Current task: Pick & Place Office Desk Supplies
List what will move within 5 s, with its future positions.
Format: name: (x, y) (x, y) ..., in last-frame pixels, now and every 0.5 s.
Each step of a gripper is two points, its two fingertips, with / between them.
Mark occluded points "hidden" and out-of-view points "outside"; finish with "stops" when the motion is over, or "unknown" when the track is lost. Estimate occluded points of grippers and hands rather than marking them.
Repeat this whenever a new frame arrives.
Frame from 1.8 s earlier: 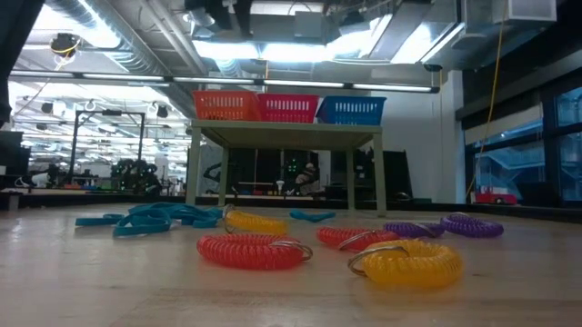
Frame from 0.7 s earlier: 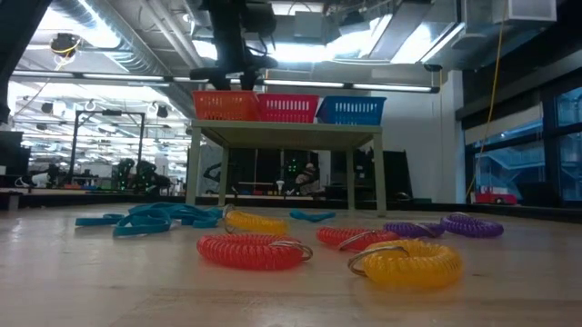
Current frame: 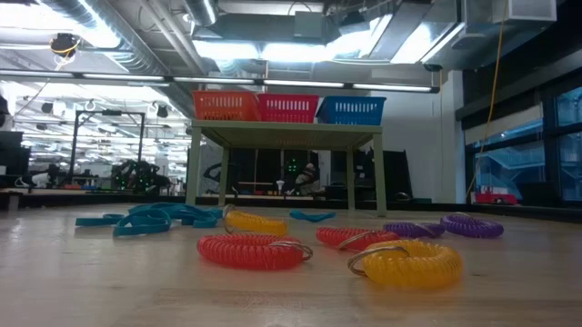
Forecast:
robot's left gripper: outside outside outside outside outside outside outside (243, 22)/outside (170, 35)/outside (143, 84)/(152, 45) (146, 82)/(155, 38)
robot's right gripper: outside outside outside outside outside/(445, 29) (442, 70)/(454, 110) (517, 169)/(537, 179) (490, 203)/(513, 212) (462, 218)/(488, 224) (461, 231)/(487, 236) (465, 229)/(489, 236)

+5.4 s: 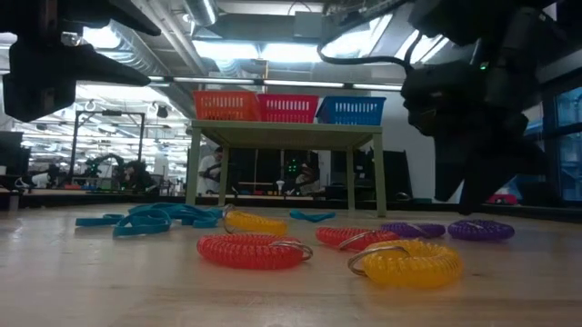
purple coil keychain: (480, 231) (480, 231) (477, 229) (473, 228) (427, 172) (333, 55) (290, 20) (288, 50) (285, 80) hidden hidden
purple coil keychain: (413, 231) (413, 231) (413, 231) (413, 231) (405, 231) (400, 232) stops
robot's left gripper: (150, 79)/(159, 34) (150, 79)/(159, 34) (150, 80)/(159, 36) (150, 80)/(159, 36) (150, 80)/(159, 36) (152, 79)/(161, 36) (161, 71)/(171, 28) (175, 77)/(186, 37) stops
robot's right gripper: (437, 203)/(460, 217) (461, 220)/(482, 231) (475, 231)/(493, 238) (486, 244)/(488, 245) (446, 193)/(448, 195) (323, 36)/(325, 39) (288, 18)/(290, 20) (296, 77)/(298, 78) (292, 89)/(293, 91) (280, 73)/(292, 88) outside

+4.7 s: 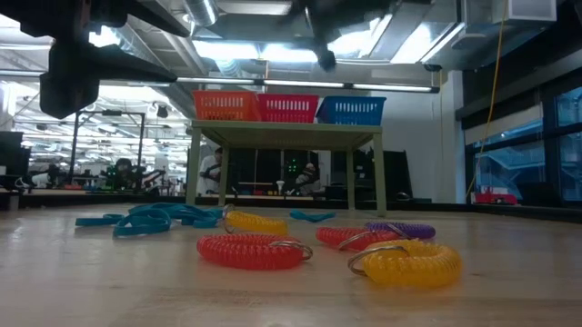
purple coil keychain: (400, 232) (400, 232) (400, 232) (397, 232) (390, 232) (386, 233) (385, 231) (383, 229) (363, 194) (296, 102) (246, 33)
robot's right gripper: (266, 21)/(274, 44) outside (411, 125)/(411, 139) (412, 179)/(413, 188) (411, 224)/(412, 228) (406, 241)/(410, 244) (401, 245)/(406, 245) (405, 246)/(406, 246) (401, 228)/(403, 230) (304, 85)/(307, 91) (253, 10)/(256, 16)

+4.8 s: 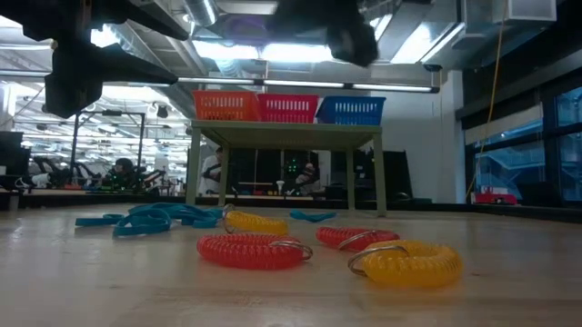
purple coil keychain: (242, 29) (252, 39) (262, 49) (280, 70) (285, 86) hidden hidden hidden hidden hidden hidden
robot's left gripper: (179, 78)/(189, 39) (179, 78)/(189, 39) (179, 78)/(189, 39) (178, 78)/(188, 38) (179, 78)/(189, 38) (179, 78)/(189, 39) (179, 78)/(189, 38) (212, 42)/outside (207, 127)/(217, 105) (230, 195)/(242, 192) (241, 203)/(257, 202)
robot's right gripper: (270, 31)/(274, 37) outside/(248, 3) (262, 32)/(264, 36) (290, 72)/(292, 74) (295, 82)/(298, 84) (289, 77)/(300, 86) (267, 50)/(280, 67) outside outside outside outside

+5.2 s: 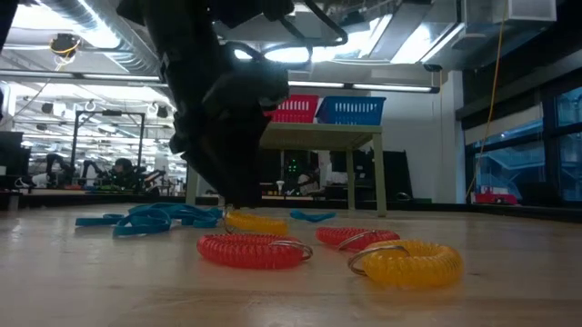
yellow coil keychain: (256, 223) (268, 218) (280, 214) (302, 196) (329, 30) hidden hidden (283, 32) (283, 53) (284, 73) (285, 90)
robot's left gripper: (240, 208)/(256, 206) (233, 232)/(249, 233) (257, 228)/(261, 227) (297, 199)/(302, 196) (321, 42)/(324, 37) outside outside (282, 35)/(283, 33) (295, 54)/(297, 52) (305, 69)/(306, 67) (285, 93)/(287, 91)

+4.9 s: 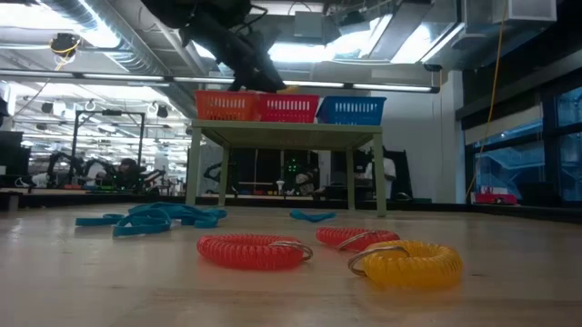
red coil keychain: (253, 252) (253, 252) (253, 252) (253, 252) (253, 252) (252, 251) (250, 251) (250, 251) (250, 251) (303, 224) (427, 144)
yellow coil keychain: (410, 263) (410, 263) (410, 263) (410, 263) (410, 263) (410, 263) (410, 263) (410, 263) (410, 263) (422, 266) (470, 274)
robot's left gripper: (286, 91)/(288, 89) (281, 96)/(288, 89) (307, 39)/(315, 26) (295, 43)/(307, 19) (265, 102)/(271, 66) (246, 202)/(254, 201) (247, 216)/(254, 221) (250, 220)/(255, 220) (238, 253)/(243, 265) (277, 255)/(278, 255) (414, 108)/(418, 104)

